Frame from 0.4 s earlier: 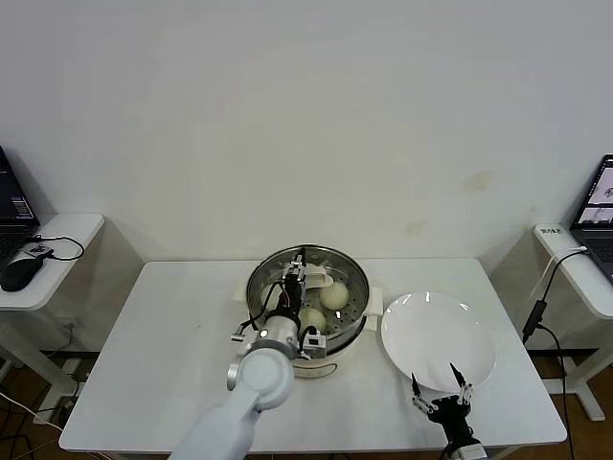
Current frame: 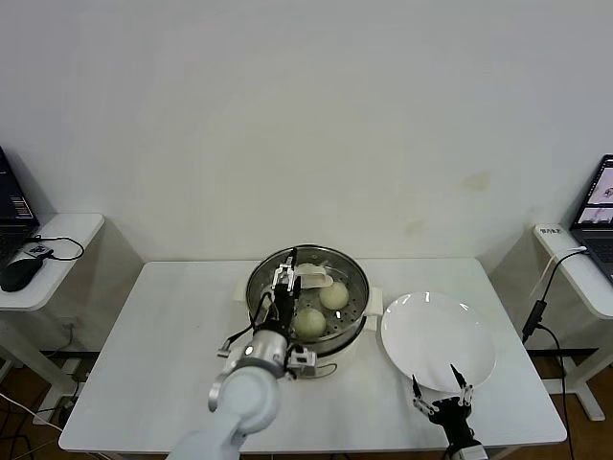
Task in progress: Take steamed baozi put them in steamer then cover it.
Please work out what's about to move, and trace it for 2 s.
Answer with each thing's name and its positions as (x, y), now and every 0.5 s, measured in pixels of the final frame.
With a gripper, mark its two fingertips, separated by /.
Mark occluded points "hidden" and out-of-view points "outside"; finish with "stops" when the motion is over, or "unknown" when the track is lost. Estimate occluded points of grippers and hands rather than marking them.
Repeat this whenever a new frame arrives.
robot's left gripper: (295, 249)/(300, 272) (260, 266)/(280, 296) (176, 328)/(221, 342) (142, 363)/(187, 361) (142, 367)/(185, 362)
robot's right gripper: (450, 366)/(413, 375) (451, 366)/(414, 376) (453, 370)/(415, 380) (446, 379)/(409, 391) (439, 379)/(401, 391)

